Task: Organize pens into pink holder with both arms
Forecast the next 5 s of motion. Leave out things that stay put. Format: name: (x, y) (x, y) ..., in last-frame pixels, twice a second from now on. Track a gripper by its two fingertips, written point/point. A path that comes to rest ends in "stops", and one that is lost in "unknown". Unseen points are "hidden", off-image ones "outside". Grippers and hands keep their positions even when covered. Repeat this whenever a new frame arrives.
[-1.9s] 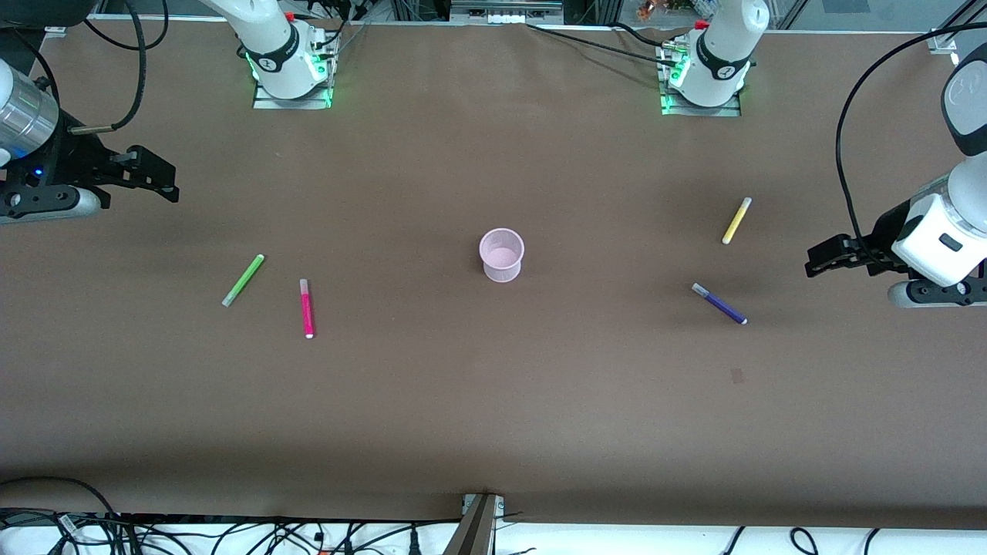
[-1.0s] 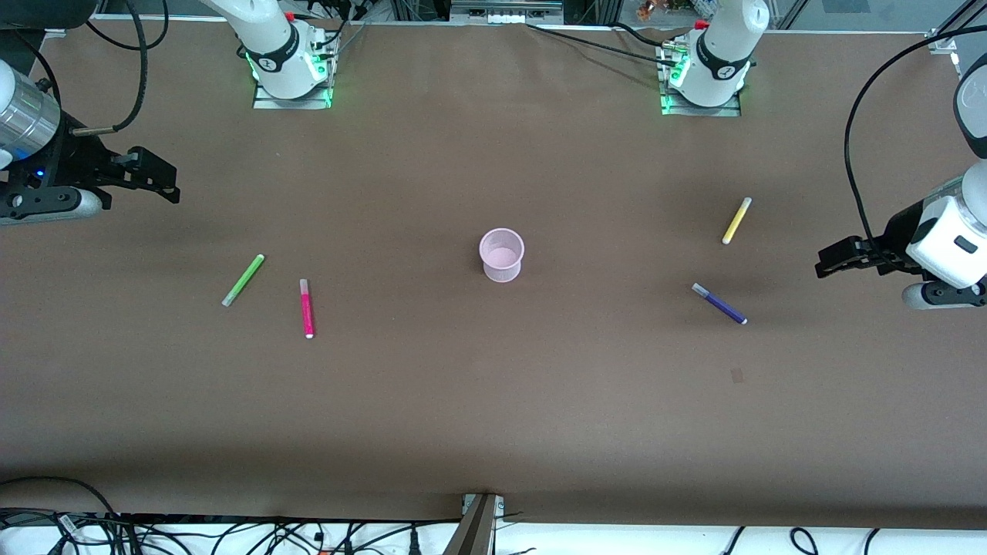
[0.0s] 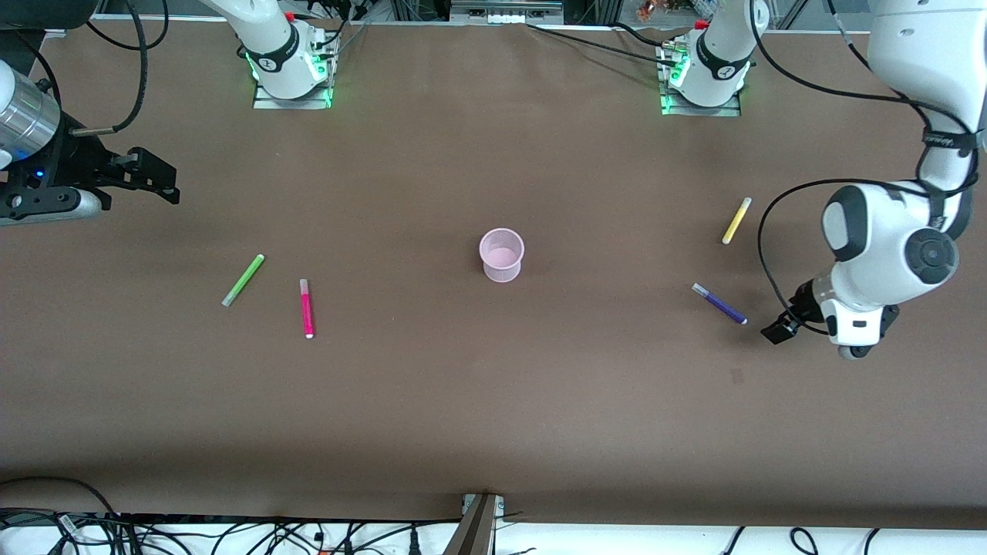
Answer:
blue-purple pen: (720, 304) (720, 304) (720, 304) (720, 304) (722, 316) (695, 306) (604, 285) (553, 271) (536, 264) (526, 261) (517, 254)
robot's left gripper: (766, 334)/(792, 304) (733, 338)/(753, 307) (726, 335)/(748, 305) (728, 330)/(741, 312) (736, 336)/(741, 330) (720, 329)/(724, 322) (624, 305)/(628, 298) (571, 289)/(576, 282) (554, 279)/(559, 272) (545, 275)/(551, 268) (536, 264)/(541, 258)
robot's right gripper: (112, 205)/(175, 199) (112, 205)/(175, 199) (112, 205)/(175, 199) (113, 205)/(175, 199) (113, 205)/(175, 199) (113, 205)/(175, 199) (113, 205)/(175, 199) (113, 205)/(175, 199) (138, 234)/(198, 228) (167, 254)/(224, 248) (198, 277)/(250, 269)

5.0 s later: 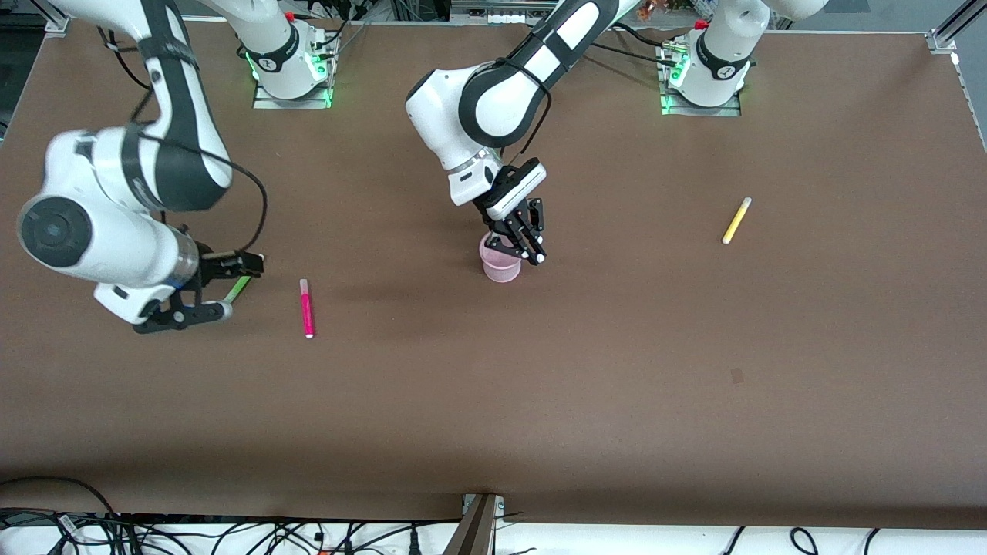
pink pen: (307, 308) (307, 308) (307, 308) (307, 308) (307, 309) (306, 310) (328, 311) (365, 306) (422, 288) (479, 271) (503, 268)
robot's left gripper: (535, 264)/(541, 257) (533, 263)/(539, 257) (531, 264)/(537, 258) (523, 270)/(543, 250) (540, 289)/(572, 254) (643, 306)/(682, 266) (748, 315)/(799, 287) (785, 300)/(840, 292) (800, 283)/(854, 282) (808, 279)/(863, 277) (810, 283)/(864, 281)
robot's right gripper: (204, 281)/(254, 272) (258, 311)/(300, 305) (286, 324)/(322, 317) (287, 324)/(315, 318) (291, 322)/(314, 317) (300, 320)/(309, 318) (304, 331)/(311, 329) (377, 305)/(385, 301) (475, 268)/(483, 263) (506, 267)/(514, 263) (504, 280)/(512, 276)

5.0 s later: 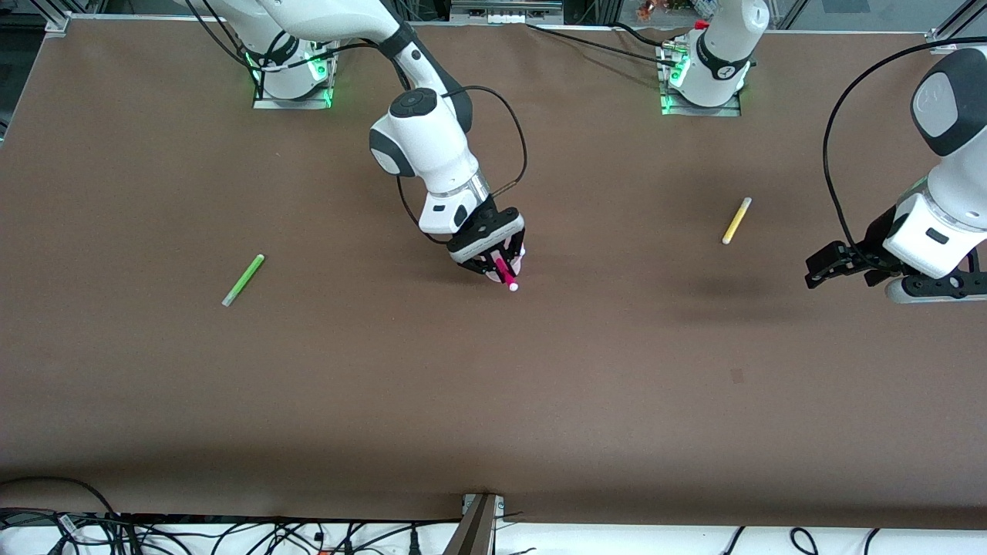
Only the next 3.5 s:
robot's right gripper: (504, 280)/(512, 276) (509, 276)/(516, 272) (500, 276)/(508, 272) (491, 278)/(517, 264) (469, 268)/(513, 248) (399, 251)/(452, 240) (280, 239)/(335, 232) (171, 206)/(229, 198)

